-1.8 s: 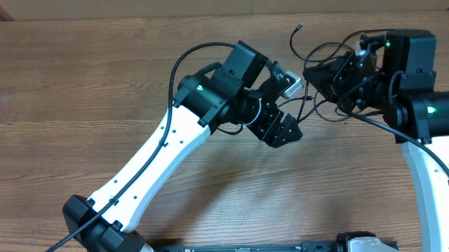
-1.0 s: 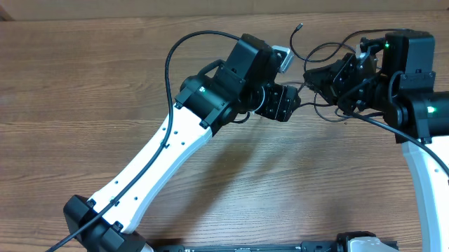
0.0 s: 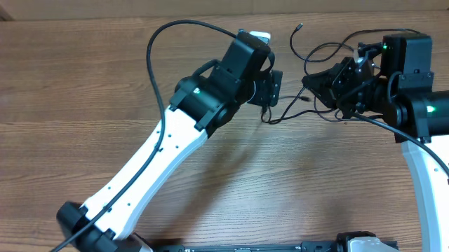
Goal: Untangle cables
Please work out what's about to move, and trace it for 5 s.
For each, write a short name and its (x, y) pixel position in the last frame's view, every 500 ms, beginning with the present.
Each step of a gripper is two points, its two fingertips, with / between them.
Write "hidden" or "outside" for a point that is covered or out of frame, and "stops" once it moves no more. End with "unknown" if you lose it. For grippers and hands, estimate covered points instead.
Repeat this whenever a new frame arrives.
short black cable: (303, 106) (303, 106) (298, 105) (301, 96) (295, 78) (293, 103) (297, 109) (301, 104) (302, 102) (299, 81) (294, 74)
robot's left gripper: (247, 74)/(278, 81) (268, 86)/(295, 106) (266, 76)/(296, 95) (252, 69)/(285, 86) (206, 55)/(245, 59) (207, 52)/(247, 54) (221, 68)/(254, 84) (239, 80)/(264, 108) (247, 63)/(274, 90) (232, 44)/(270, 61) (229, 24)/(270, 35)
robot's right gripper: (305, 84)/(305, 84) (304, 82)/(304, 82) (297, 80)/(297, 80) (291, 80)/(291, 80) (285, 83)/(285, 83) (284, 84)/(284, 84) (288, 80)/(288, 80) (288, 77)/(288, 77) (287, 75)/(287, 75) (284, 72)/(284, 72) (276, 82)/(276, 82)

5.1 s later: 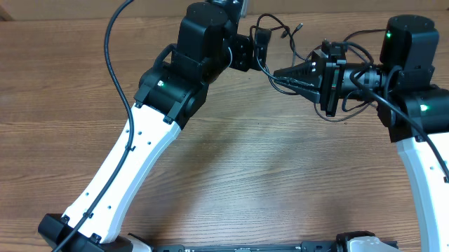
short black cable: (293, 74) (289, 80) (270, 72) (288, 70) (303, 70) (309, 76) (306, 87) (315, 97) (335, 105) (305, 100) (326, 140)
robot's left gripper: (223, 23)/(266, 32) (186, 15)/(231, 16) (147, 21)/(191, 17) (134, 29)/(177, 24) (133, 36)/(176, 32) (133, 49)/(175, 46) (188, 74)/(221, 91) (195, 98)/(221, 124) (192, 89)/(221, 111) (176, 84)/(211, 95) (174, 84)/(210, 94)
robot's right gripper: (276, 81)/(276, 81) (278, 84)/(278, 84) (278, 76)/(278, 76) (302, 60)/(302, 60) (352, 61)/(352, 61) (341, 63)/(341, 63) (339, 57)/(339, 57) (339, 55)/(339, 55) (331, 57)/(331, 57) (312, 73)/(312, 73) (328, 110)/(328, 110)

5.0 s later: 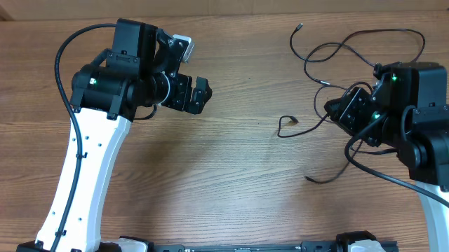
short black cable: (326, 140) (313, 147) (301, 154) (310, 150) (324, 145) (333, 148) (342, 153) (353, 159) stops
robot's right gripper: (328, 110)/(328, 110) (303, 110)/(303, 110) (309, 134)/(309, 134) (336, 138)/(336, 138) (376, 136)/(377, 136) (396, 139)/(396, 139) (416, 141)/(418, 143) (404, 124)/(434, 150) (351, 119)/(376, 140) (296, 142)/(321, 154) (288, 142)/(312, 147)

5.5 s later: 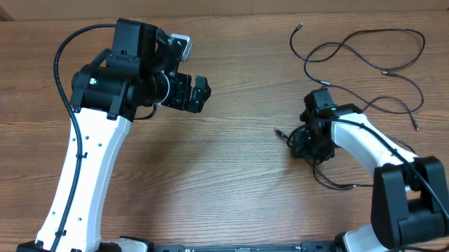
short black cable: (353, 159) (351, 164) (349, 169) (349, 172) (349, 172) (349, 172) (349, 172) (349, 172) (350, 172) (352, 173) (354, 172)
robot's right gripper: (295, 156)/(308, 157) (309, 168)/(309, 168) (303, 158)/(322, 161) (317, 143)/(349, 157) (361, 144)/(383, 172) (388, 142)/(408, 172) (385, 143)/(403, 172) (394, 142)/(409, 172) (393, 146)/(408, 176) (398, 148)/(408, 172) (404, 151)/(409, 163)

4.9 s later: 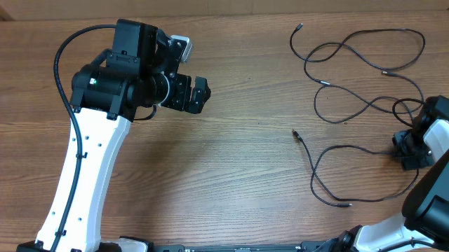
short black cable: (354, 173) (364, 176) (379, 183) (379, 182) (379, 182) (379, 182) (379, 182) (372, 178) (367, 175) stops
robot's right gripper: (402, 152)/(408, 166) (411, 152)/(411, 153) (431, 144)/(431, 144) (412, 131)/(421, 157) (362, 135)/(381, 164) (340, 157)/(356, 173) (343, 165)/(349, 171) (338, 155)/(338, 155) (334, 148)/(334, 148) (334, 137)/(337, 142) (333, 140)/(342, 152)

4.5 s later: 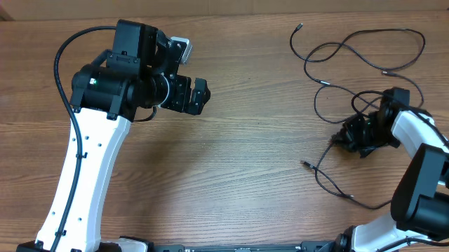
short black cable: (367, 173) (367, 173) (367, 173) (367, 173) (367, 173) (367, 173) (366, 172) (366, 172) (366, 172) (365, 169) (364, 163)
robot's right gripper: (334, 137)/(337, 142) (333, 140)/(342, 152) (321, 163)/(337, 172) (318, 163)/(334, 172) (320, 160)/(352, 183) (331, 165)/(353, 194) (324, 173)/(336, 193) (324, 177)/(341, 202) (323, 171)/(343, 201) (320, 176)/(329, 193) (321, 173)/(326, 182)

